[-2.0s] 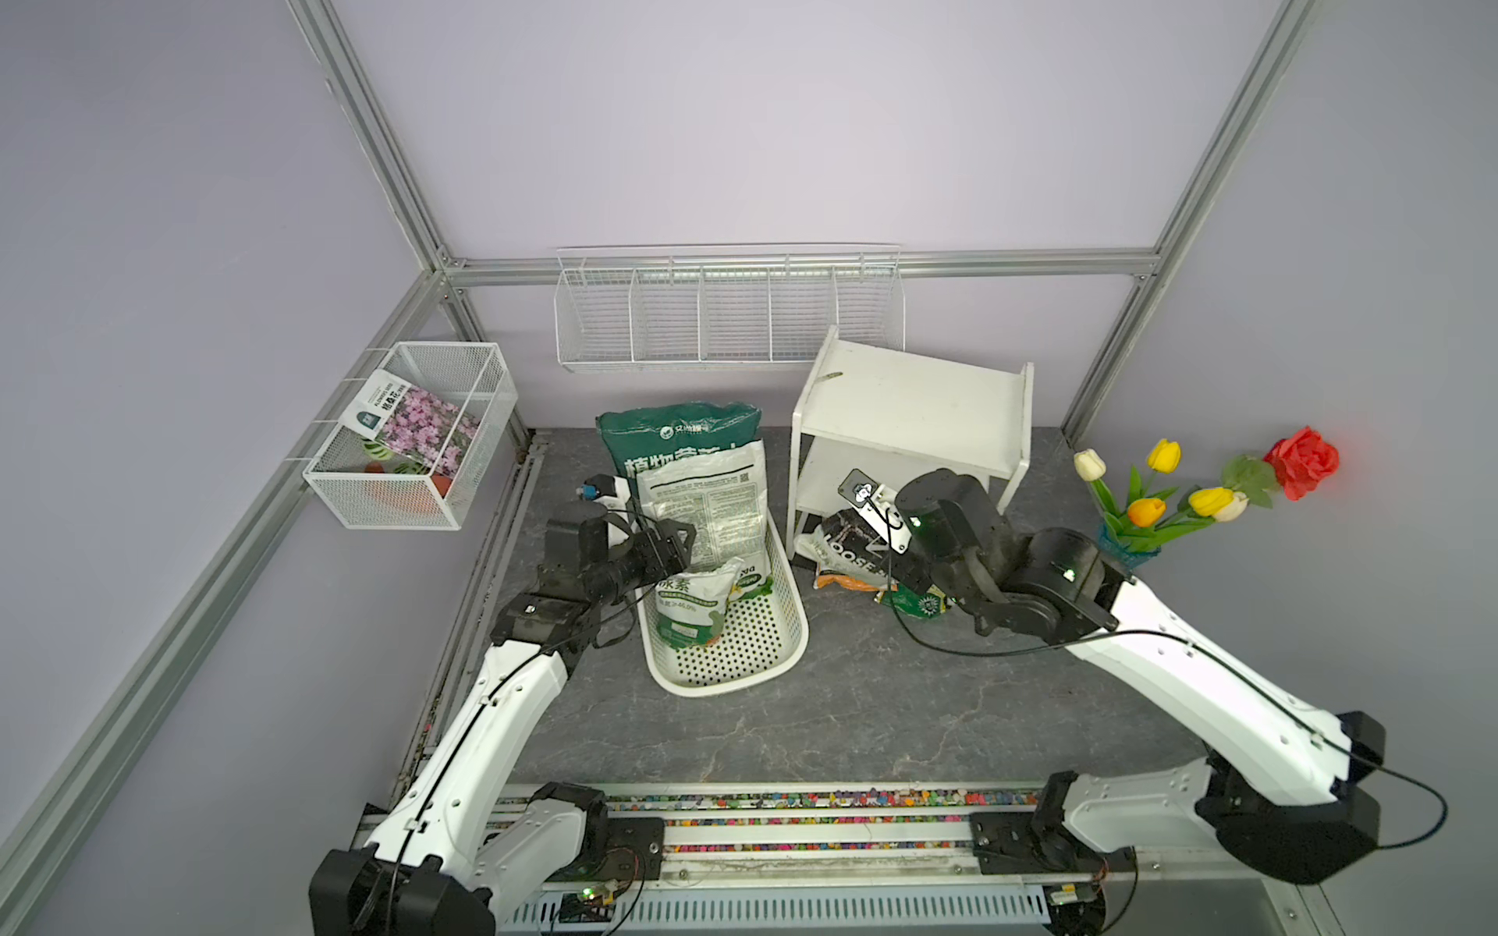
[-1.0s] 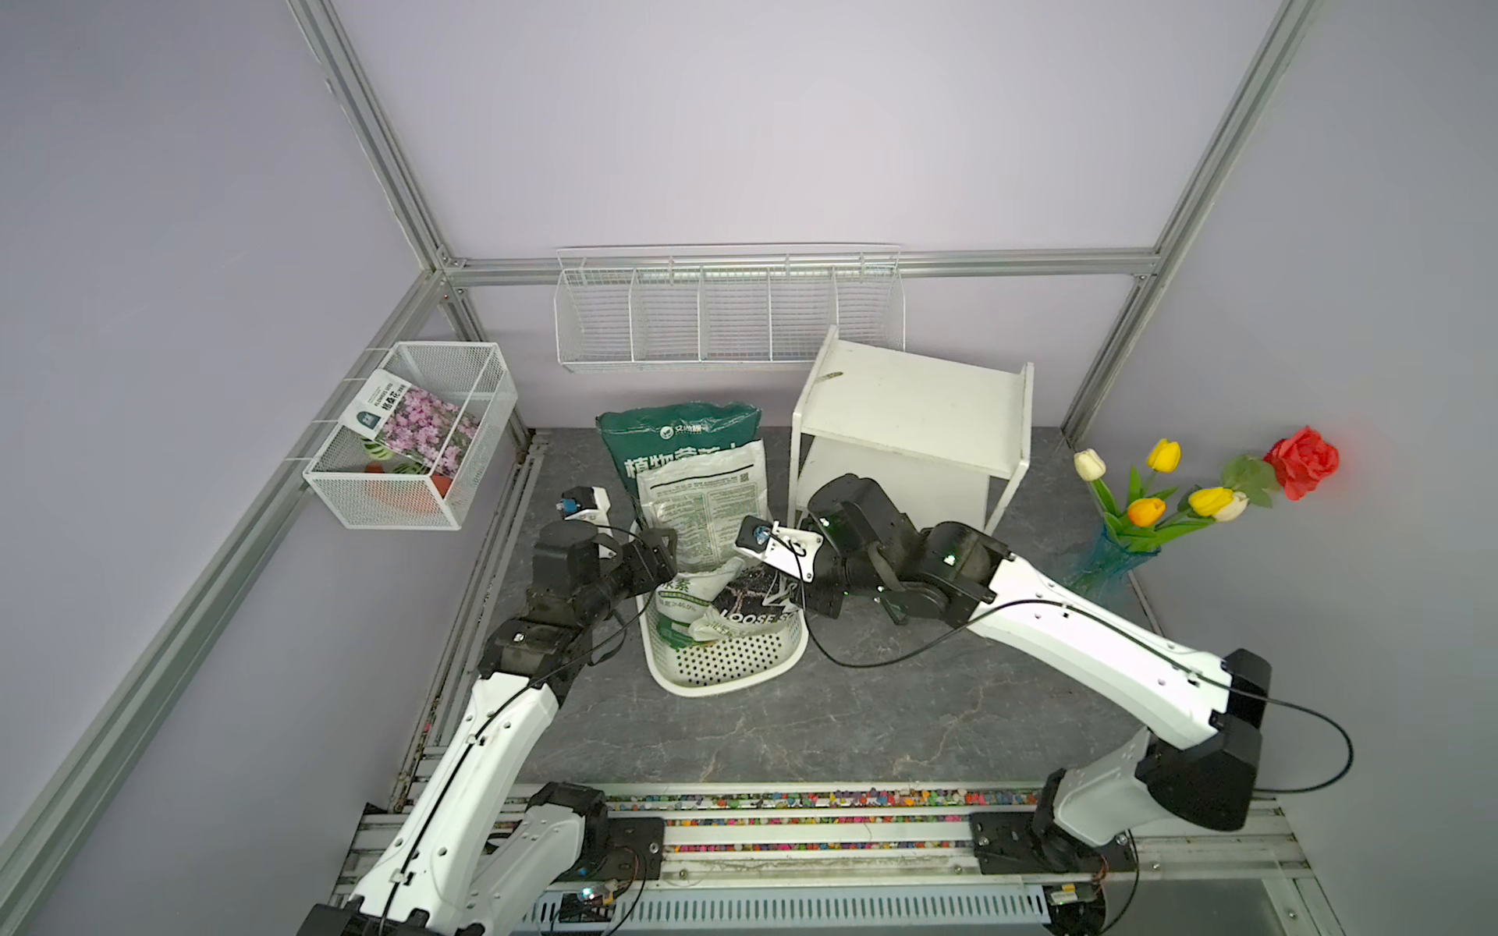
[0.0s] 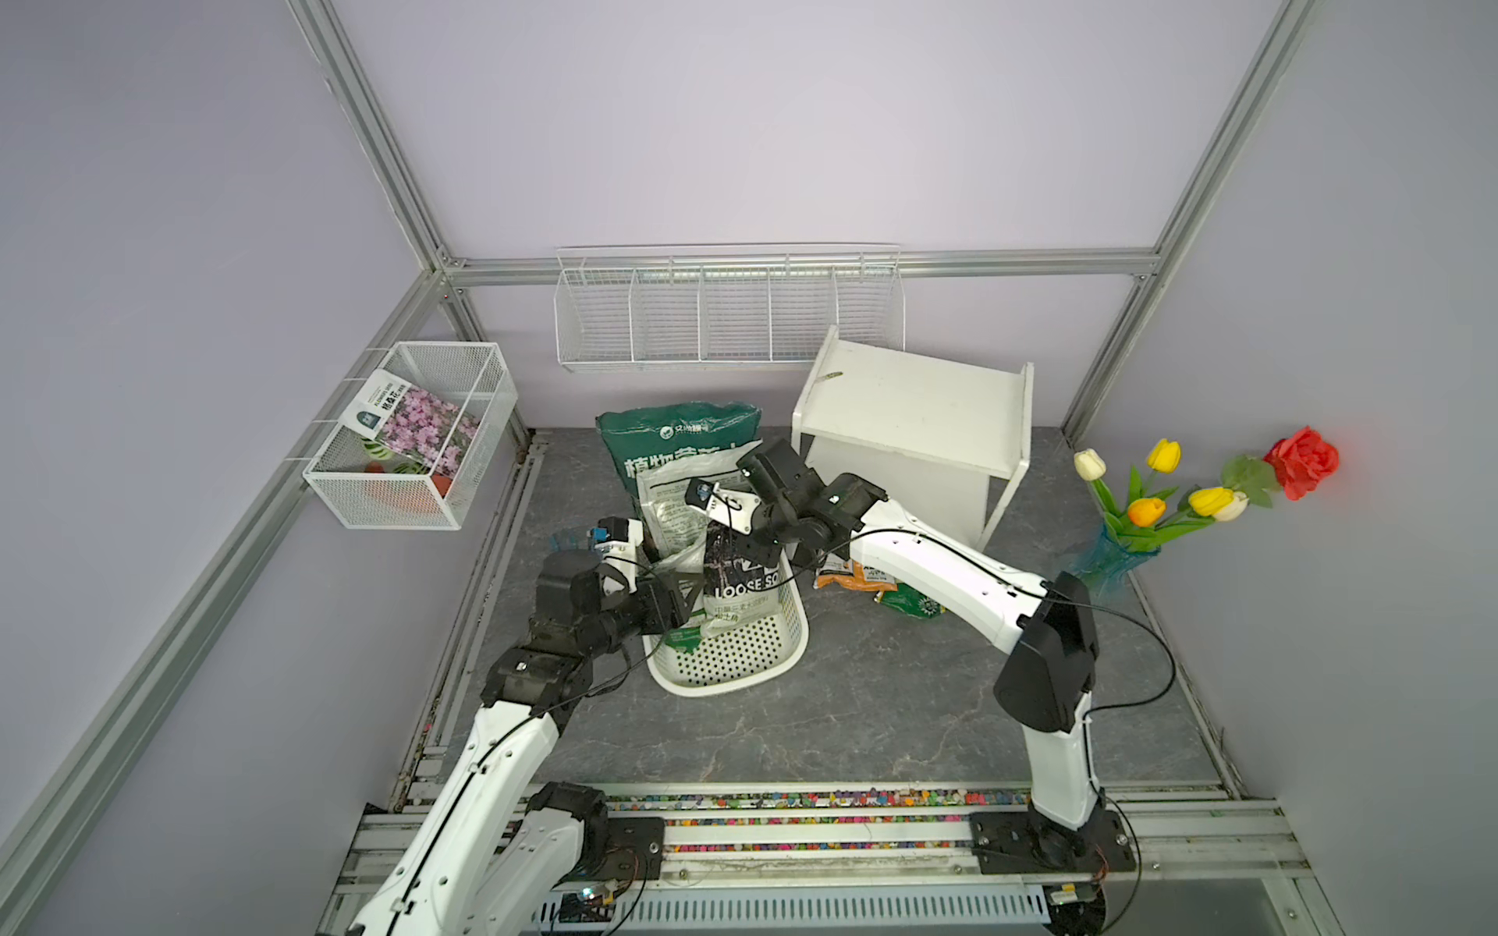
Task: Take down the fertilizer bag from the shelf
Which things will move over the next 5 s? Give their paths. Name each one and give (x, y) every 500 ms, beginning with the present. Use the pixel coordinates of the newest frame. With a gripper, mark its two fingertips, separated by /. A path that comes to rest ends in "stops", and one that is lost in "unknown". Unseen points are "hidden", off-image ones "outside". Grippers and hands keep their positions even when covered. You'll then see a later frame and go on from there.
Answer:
black printed fertilizer bag: (742, 578) (734, 595) (725, 600) stops
robot's left gripper: (669, 583)/(702, 579) (677, 587)/(711, 581) (662, 584)/(700, 574) (646, 574)/(688, 561) (638, 524)/(683, 508) (629, 541)/(673, 520) stops
robot's right gripper: (733, 530)/(734, 528) (718, 555)/(725, 534) (709, 559)/(727, 511) (723, 519)/(746, 466) (812, 564)/(832, 515) (844, 605)/(855, 565) (847, 619)/(852, 582) (833, 589)/(839, 555) (831, 578)/(837, 553) (843, 563)/(844, 562) (852, 547)/(852, 546)

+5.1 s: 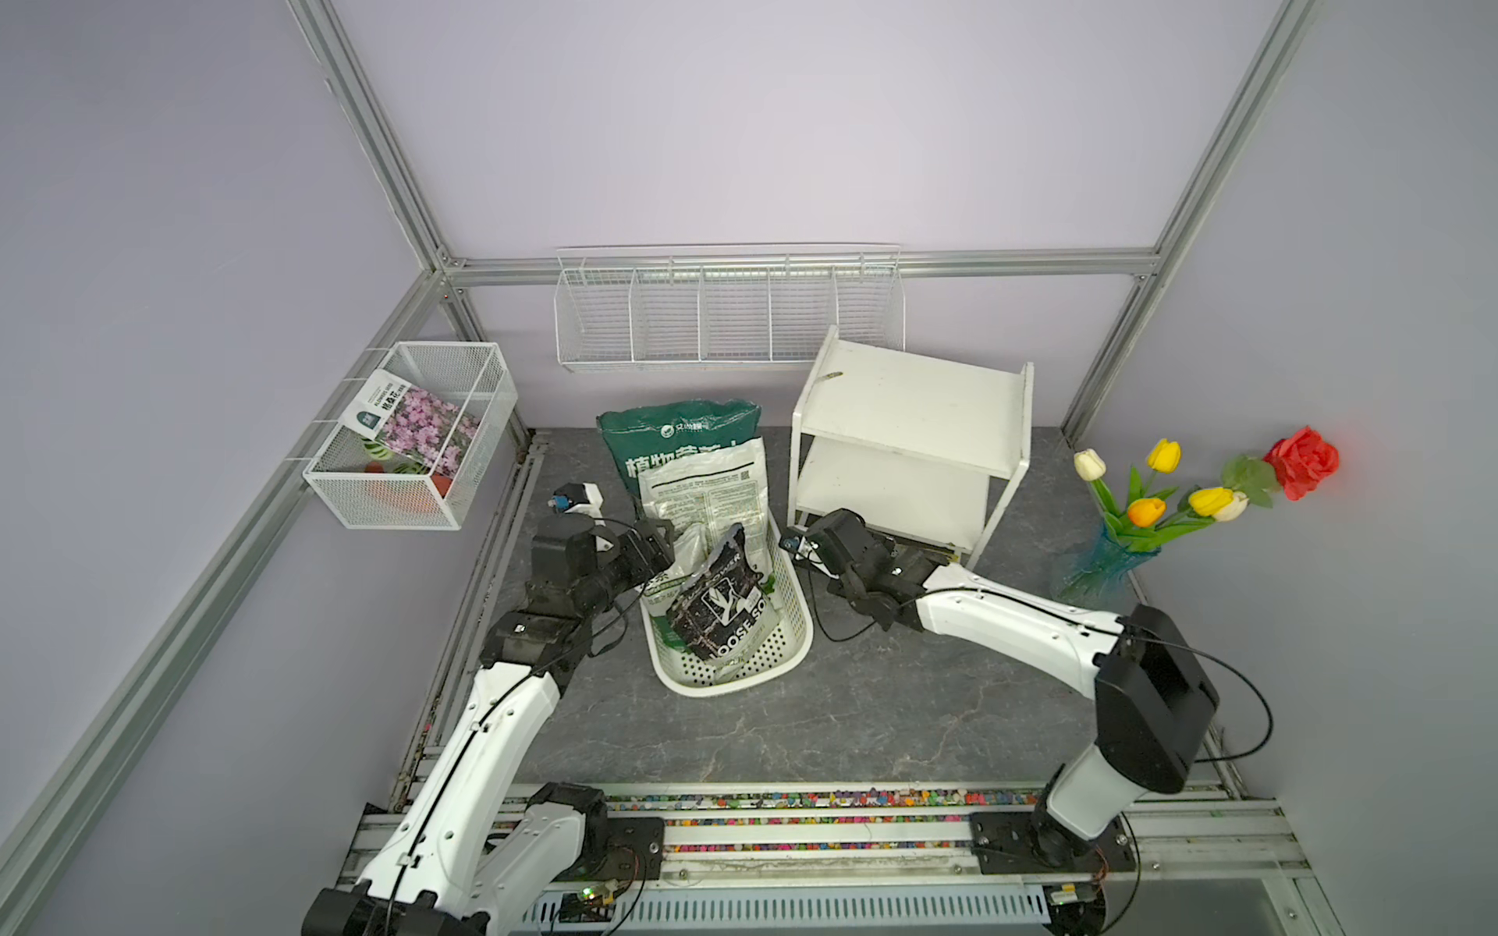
orange and white fertilizer bag: (854, 559) (845, 571) (819, 586) (764, 627) (717, 649) stops
robot's right gripper: (854, 547)/(854, 545) (863, 542)/(864, 541) (839, 548)/(840, 546) (776, 582)/(776, 580) (727, 607)/(727, 605) (698, 622)/(698, 621) (682, 639)/(682, 606) (726, 579)/(737, 537) (845, 586)/(856, 560) (889, 639)/(895, 614) (908, 644)/(910, 619)

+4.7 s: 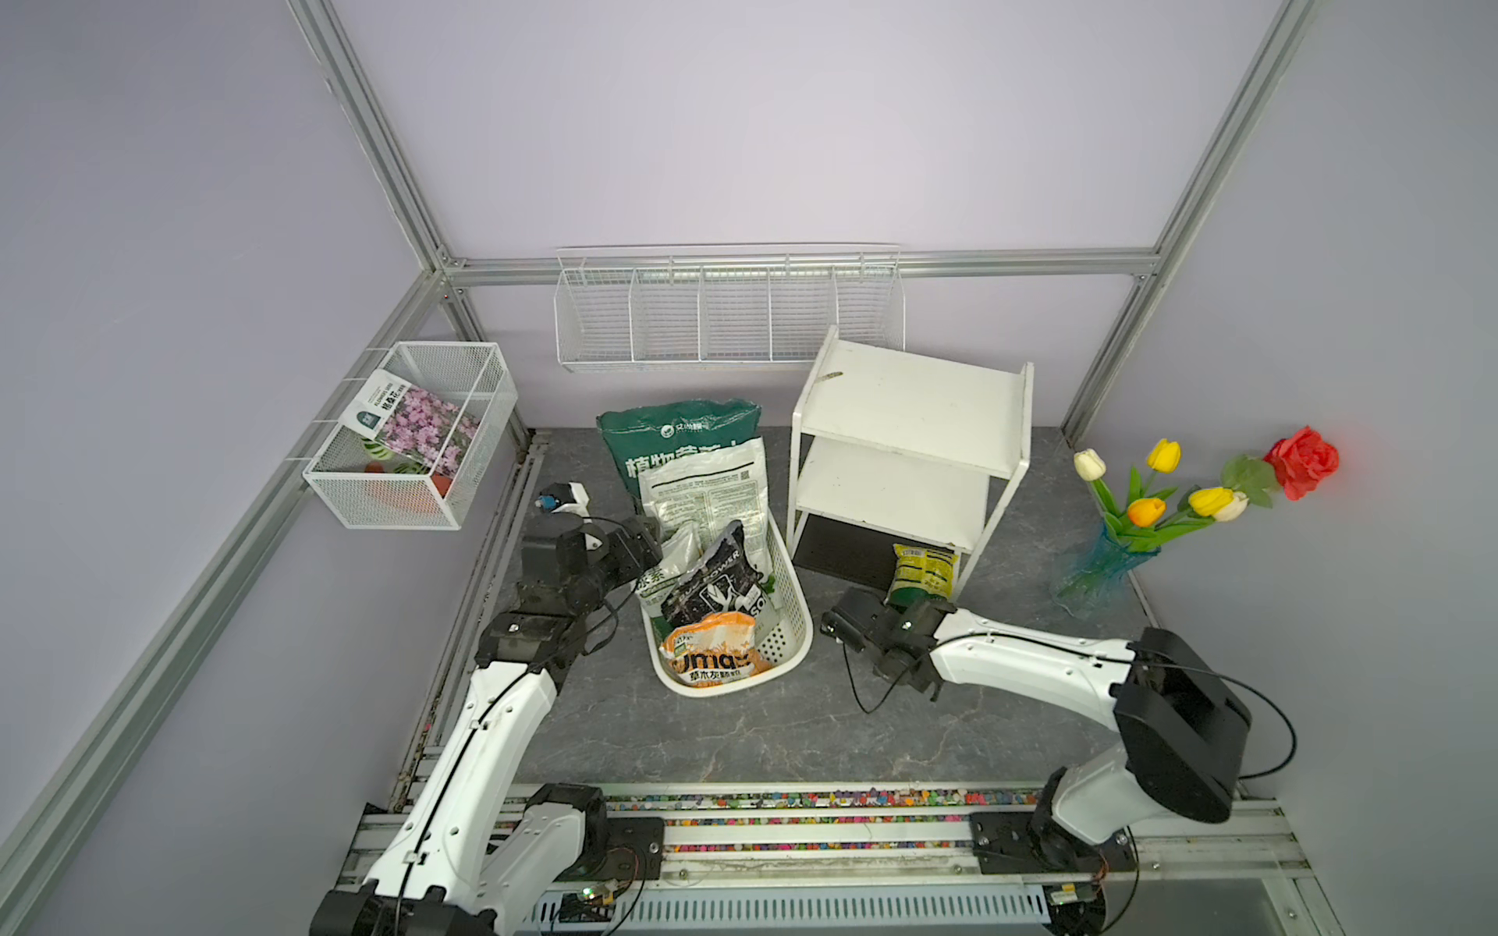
yellow and green fertilizer bag: (920, 580) (920, 580) (920, 580) (917, 582) (896, 576) (867, 575) (815, 587) (793, 599) (789, 615) (783, 623) (777, 625)
robot's right gripper: (904, 644)/(909, 619) (910, 631)/(912, 607) (912, 612)/(914, 592) (915, 595)/(915, 595) (915, 568)/(916, 567) (902, 555)/(903, 554) (841, 562)/(842, 561) (810, 574)/(810, 573) (798, 588)/(798, 587) (781, 600)/(781, 599) (774, 593)/(774, 592)

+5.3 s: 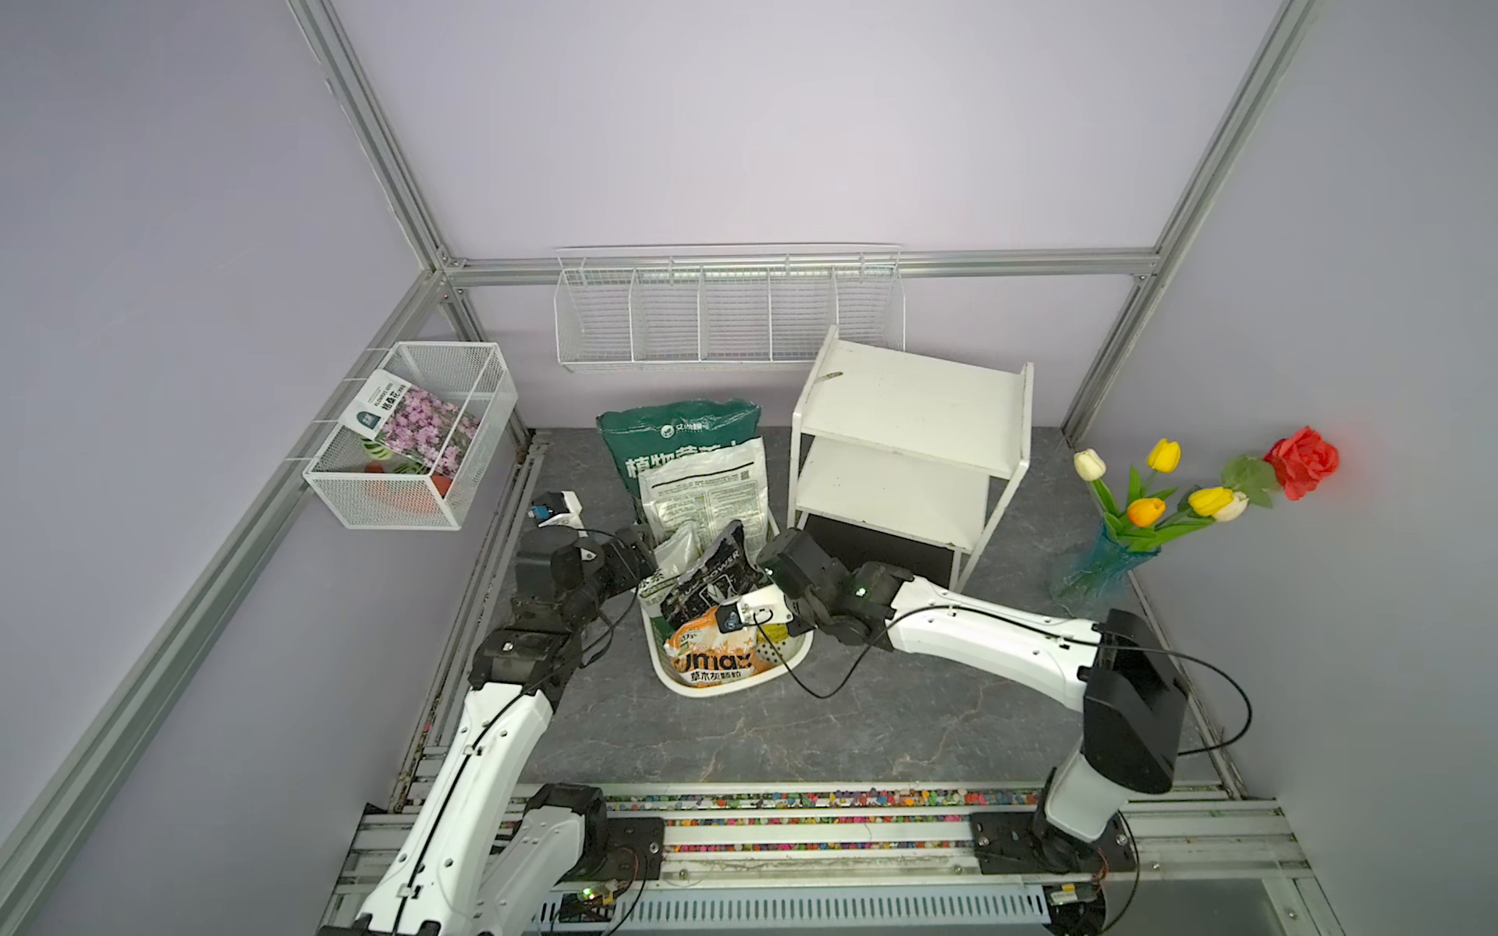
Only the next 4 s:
robot's left gripper: (601, 552)/(648, 529) (601, 552)/(648, 529) (599, 551)/(646, 528) (567, 548)/(615, 520) (533, 587)/(582, 555) (541, 596)/(590, 573) (550, 562)/(601, 546) (566, 553)/(621, 544) (565, 551)/(622, 543)
robot's right gripper: (779, 581)/(778, 580) (766, 606)/(766, 605) (764, 606)/(766, 581) (835, 545)/(849, 523) (1002, 580)/(1004, 579) (1052, 569)/(1053, 569) (1022, 555)/(1023, 555) (975, 549)/(1028, 553) (973, 549)/(1030, 553)

